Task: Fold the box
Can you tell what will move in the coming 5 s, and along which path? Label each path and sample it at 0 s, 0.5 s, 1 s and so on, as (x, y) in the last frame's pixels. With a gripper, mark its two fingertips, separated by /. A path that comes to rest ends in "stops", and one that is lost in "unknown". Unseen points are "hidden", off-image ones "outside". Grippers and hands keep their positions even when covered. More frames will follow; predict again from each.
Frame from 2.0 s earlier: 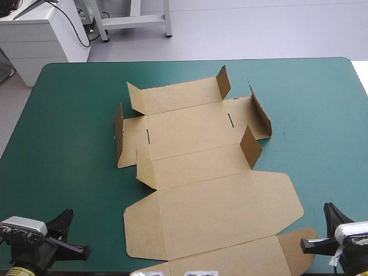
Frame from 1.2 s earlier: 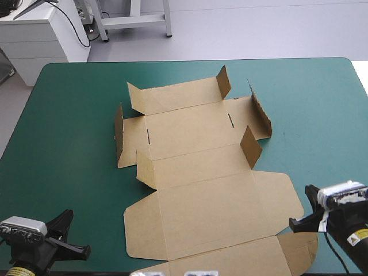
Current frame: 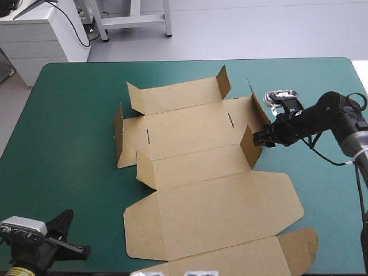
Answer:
brown cardboard box: (206, 182) (206, 182) (206, 182) (217, 182) (213, 177) (199, 180) (187, 178) (184, 179) stops
left gripper: (68, 210)/(72, 211) (68, 210)/(72, 211) (68, 210)/(72, 211) (68, 210)/(72, 211) (68, 210)/(72, 211) (68, 210)/(72, 211) (68, 210)/(72, 211) (68, 210)/(72, 211) (66, 207)/(70, 208) (63, 198)/(67, 198) (66, 171)/(68, 174)
right gripper: (254, 141)/(262, 128) (244, 149)/(255, 143) (248, 149)/(253, 146) (251, 143)/(254, 141) (221, 120)/(223, 116) (203, 126)/(204, 122) (189, 126)/(190, 122) (187, 126)/(189, 121) (185, 115)/(192, 98) (215, 99)/(223, 85) (248, 119)/(255, 111)

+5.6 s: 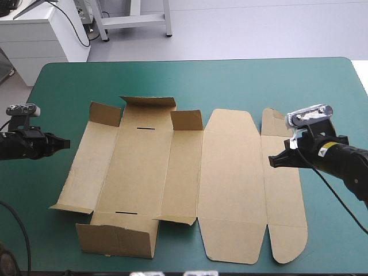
brown cardboard box: (184, 179) (184, 179) (184, 179) (184, 179) (181, 176) (178, 172) (178, 171) (186, 177) (195, 183) (201, 188) (202, 192)
left gripper: (70, 142)/(70, 146) (61, 136)/(62, 148) (63, 138)/(66, 150) (91, 160)/(79, 168) (94, 151)/(84, 160) (97, 142)/(90, 152) (105, 132)/(100, 143) (134, 120)/(131, 129) (163, 108)/(162, 115) (187, 101)/(187, 107) (191, 113)/(191, 119)
right gripper: (285, 142)/(290, 140) (288, 157)/(293, 155) (287, 161)/(292, 159) (287, 158)/(292, 156) (287, 158)/(292, 156) (287, 158)/(292, 156) (287, 157)/(292, 156) (289, 157)/(293, 156) stops

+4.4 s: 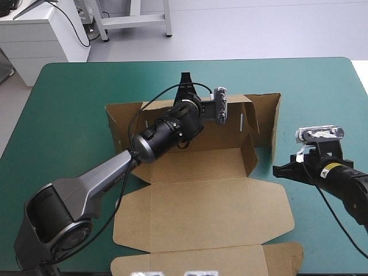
left gripper: (186, 98)/(186, 104) (190, 111)/(190, 116) (191, 116)/(191, 122) stops
right gripper: (291, 157)/(296, 155) (291, 157)/(296, 155) (288, 130)/(292, 128) (282, 109)/(284, 106) (274, 105)/(276, 101) (270, 113)/(273, 109) (261, 130)/(263, 126) (265, 145)/(267, 141) (268, 149)/(269, 145) (280, 118)/(282, 113) (276, 93)/(278, 89)

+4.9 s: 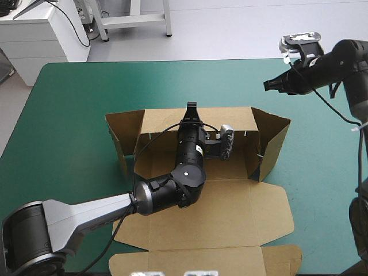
brown cardboard box: (202, 193) (201, 193) (201, 193) (201, 193) (201, 193) (200, 193) (200, 193) (201, 193) (204, 193) (208, 189) (209, 179)
left gripper: (192, 117)/(192, 122) (191, 117)/(191, 122) (192, 117)/(192, 122) (192, 117)/(192, 122) (192, 117)/(192, 122) (192, 117)/(192, 122) (193, 117)/(193, 122) (193, 117)/(193, 122) (193, 117)/(193, 122) (195, 103)/(194, 130) (202, 116)/(199, 145)
right gripper: (278, 89)/(279, 86) (264, 118)/(265, 115) (263, 134)/(264, 130) (262, 149)/(263, 144) (256, 155)/(261, 150) (246, 154)/(258, 148) (235, 153)/(256, 146) (241, 145)/(256, 141) (248, 137)/(256, 135) (247, 130)/(252, 128) (245, 113)/(250, 111)

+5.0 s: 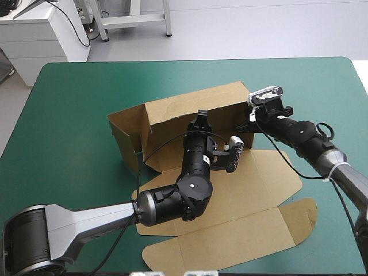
brown cardboard box: (209, 179) (210, 179) (210, 179) (214, 177) (217, 179) (220, 185) stops
left gripper: (202, 117)/(199, 145) (162, 118)/(164, 140) (111, 98)/(110, 113) (97, 108)/(96, 116) (90, 115)/(88, 119) (91, 114)/(89, 118) stops
right gripper: (245, 113)/(250, 110) (248, 113)/(252, 110) (249, 113)/(254, 110) (257, 110)/(262, 108) (262, 111)/(267, 110) (258, 118)/(263, 117) (250, 115)/(255, 113) (244, 111)/(257, 110) (242, 111)/(267, 111) (243, 128)/(268, 126) (245, 132)/(262, 129)

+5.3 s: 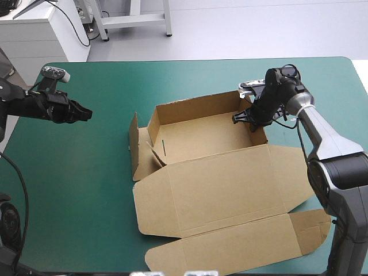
brown cardboard box: (223, 184) (224, 161) (215, 141) (226, 139) (240, 136) (241, 138) (244, 141) (245, 139) (244, 132) (250, 129) (256, 128)
left gripper: (92, 112)/(91, 116) (95, 116)/(94, 120) (115, 111)/(114, 115) (150, 104)/(149, 109) (170, 97)/(169, 103) (172, 89)/(172, 95) (173, 86)/(173, 92) (171, 85)/(171, 91) (173, 82)/(173, 87) (180, 85)/(181, 90) (183, 87)/(184, 93)
right gripper: (252, 131)/(258, 128) (268, 104)/(274, 102) (273, 88)/(278, 86) (273, 86)/(279, 84) (280, 86)/(285, 84) (281, 88)/(286, 86) (279, 89)/(285, 87) (277, 85)/(283, 83) (274, 76)/(279, 74) (273, 70)/(278, 68) (273, 63)/(278, 61)

